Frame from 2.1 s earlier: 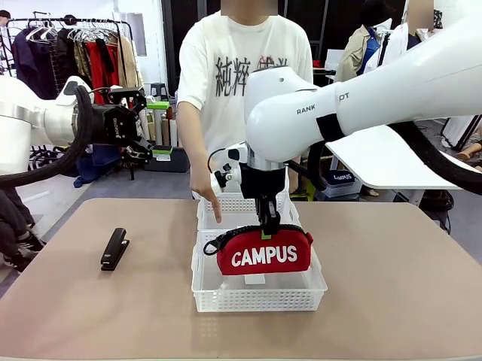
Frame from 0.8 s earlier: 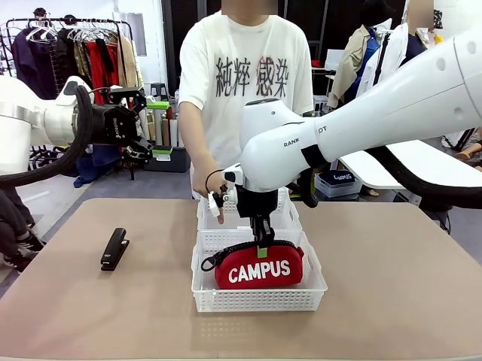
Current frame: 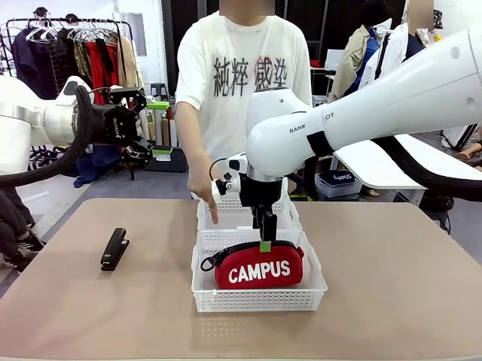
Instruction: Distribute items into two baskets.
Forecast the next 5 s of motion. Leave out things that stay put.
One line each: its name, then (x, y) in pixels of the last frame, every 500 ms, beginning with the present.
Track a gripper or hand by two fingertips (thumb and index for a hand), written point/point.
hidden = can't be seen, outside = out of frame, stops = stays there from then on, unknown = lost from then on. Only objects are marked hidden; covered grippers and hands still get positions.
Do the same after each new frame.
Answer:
hand on the left: (213, 198)/(215, 223) (213, 198)/(217, 223) (211, 179)/(214, 198) (208, 161)/(211, 173) (199, 172)/(196, 181) (191, 195)/(186, 199) (193, 195)/(188, 199) (195, 195)/(189, 199) (196, 195)/(191, 199) stops
robot's right gripper: (257, 229)/(263, 250) (257, 222)/(261, 243) (256, 224)/(261, 245) (272, 214)/(271, 223) (293, 196)/(289, 190) (297, 196)/(291, 188) (298, 195)/(293, 184) (320, 143)/(326, 112) (339, 138)/(341, 99) (351, 141)/(356, 102) (359, 141)/(367, 103)

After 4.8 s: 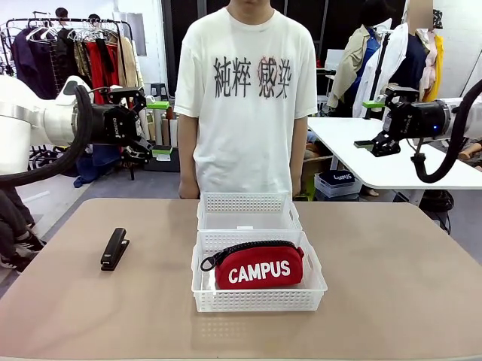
hand on the left: (199, 195)/(194, 199) (199, 195)/(194, 199) (200, 194)/(195, 199) (186, 194)/(177, 203) (164, 194)/(147, 211) (146, 195)/(124, 217) (147, 195)/(125, 218) (152, 196)/(130, 219) (157, 198)/(135, 222) (161, 199)/(138, 224) (162, 199)/(140, 224)
robot's left gripper: (168, 109)/(171, 148) (168, 109)/(171, 148) (168, 109)/(171, 148) (168, 109)/(171, 148) (168, 109)/(171, 148) (168, 109)/(171, 148) (170, 110)/(172, 150) (176, 151)/(157, 179) (153, 176)/(125, 188) (152, 184)/(124, 194) (147, 187)/(118, 195)

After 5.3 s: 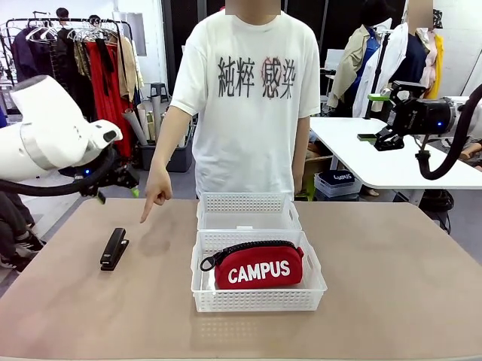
black stapler: (114, 250) (114, 250) (114, 250) (114, 250) (114, 250) (113, 245) (111, 240) (108, 227) (102, 188) (104, 155) (101, 128)
hand on the left: (161, 199)/(141, 223) (162, 199)/(142, 223) (163, 200)/(144, 224) (162, 200)/(143, 225) (161, 201)/(141, 225) (161, 200)/(142, 225) (161, 200)/(143, 224) (165, 193)/(150, 216) (183, 163)/(181, 177) (188, 185)/(186, 192) (193, 194)/(189, 198)
robot's left gripper: (135, 197)/(104, 202) (123, 227)/(89, 232) (130, 234)/(98, 237) (131, 241)/(99, 243) (129, 244)/(100, 245) (122, 247)/(108, 248) (120, 247)/(109, 247) (115, 228)/(103, 228) (109, 187)/(97, 188) (112, 151)/(99, 152) (108, 121)/(95, 122)

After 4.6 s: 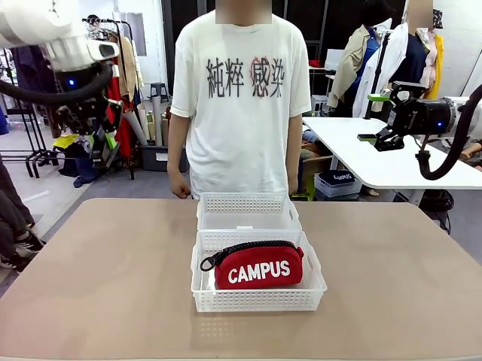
black stapler: (105, 149) (100, 123) (102, 124) (102, 124) (102, 124) (102, 124) (102, 124) (107, 124) (117, 117) (150, 115) (160, 114)
hand on the left: (189, 192)/(185, 198) (194, 194)/(190, 199) (195, 194)/(191, 199) (210, 144)/(209, 161) (217, 173)/(218, 194) stops
robot's left gripper: (111, 144)/(98, 145) (109, 119)/(96, 120) (110, 120)/(97, 121) (110, 120)/(97, 121) (110, 120)/(97, 121) (110, 120)/(97, 121) (110, 120)/(97, 121) (115, 128)/(102, 127) (124, 116)/(116, 112) (158, 114)/(154, 110) (165, 114)/(161, 109)

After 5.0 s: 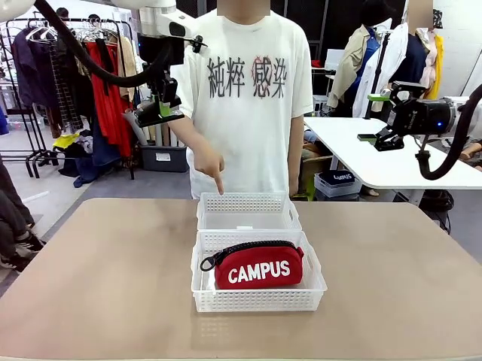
black stapler: (160, 114) (167, 127) (189, 151) (212, 165) (226, 173) (229, 175) (230, 176) (239, 190) (249, 204) (250, 211) (247, 214)
robot's left gripper: (165, 114)/(161, 109) (169, 122)/(165, 117) (194, 156)/(192, 151) (215, 168)/(216, 162) (230, 176)/(231, 171) (232, 178)/(233, 172) (233, 179)/(234, 174) (250, 201)/(251, 196) (256, 210)/(257, 205) (253, 214)/(254, 209) (250, 216)/(251, 212)

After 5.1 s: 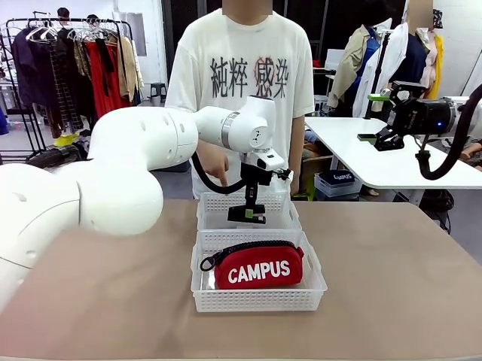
hand on the left: (224, 171)/(227, 193) (223, 172)/(225, 193) (222, 171)/(224, 193) (221, 171)/(224, 193) (221, 171)/(224, 193) (222, 172)/(224, 194) (222, 172)/(224, 194) (216, 155)/(216, 177) (198, 191)/(194, 199) (198, 194)/(193, 200) (195, 195)/(191, 200)
robot's left gripper: (250, 218)/(250, 213) (250, 222)/(250, 217) (250, 220)/(251, 210) (250, 214)/(251, 201) (250, 209)/(251, 195) (251, 211)/(251, 197) (251, 211)/(251, 197) (251, 211)/(251, 197) (254, 193)/(250, 180) (253, 167)/(240, 161) (235, 166)/(218, 161)

